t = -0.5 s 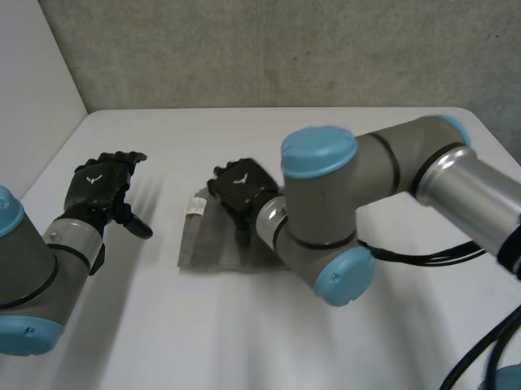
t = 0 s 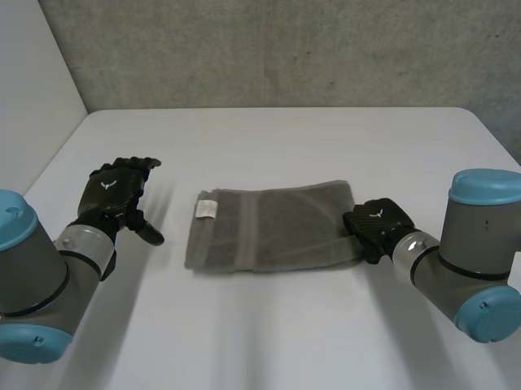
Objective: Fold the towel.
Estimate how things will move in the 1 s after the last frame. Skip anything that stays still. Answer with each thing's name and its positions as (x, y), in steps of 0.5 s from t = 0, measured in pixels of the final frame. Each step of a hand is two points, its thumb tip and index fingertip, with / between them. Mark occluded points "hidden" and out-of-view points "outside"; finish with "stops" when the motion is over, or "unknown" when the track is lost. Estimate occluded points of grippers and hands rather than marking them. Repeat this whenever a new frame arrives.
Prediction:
gray towel: (273, 227) (245, 231) (236, 232)
left hand: (161, 241)/(159, 163) (165, 217)/(163, 135) (195, 216)/(198, 133)
right hand: (355, 237)/(346, 221) (250, 188)/(237, 168) (242, 210)/(224, 184)

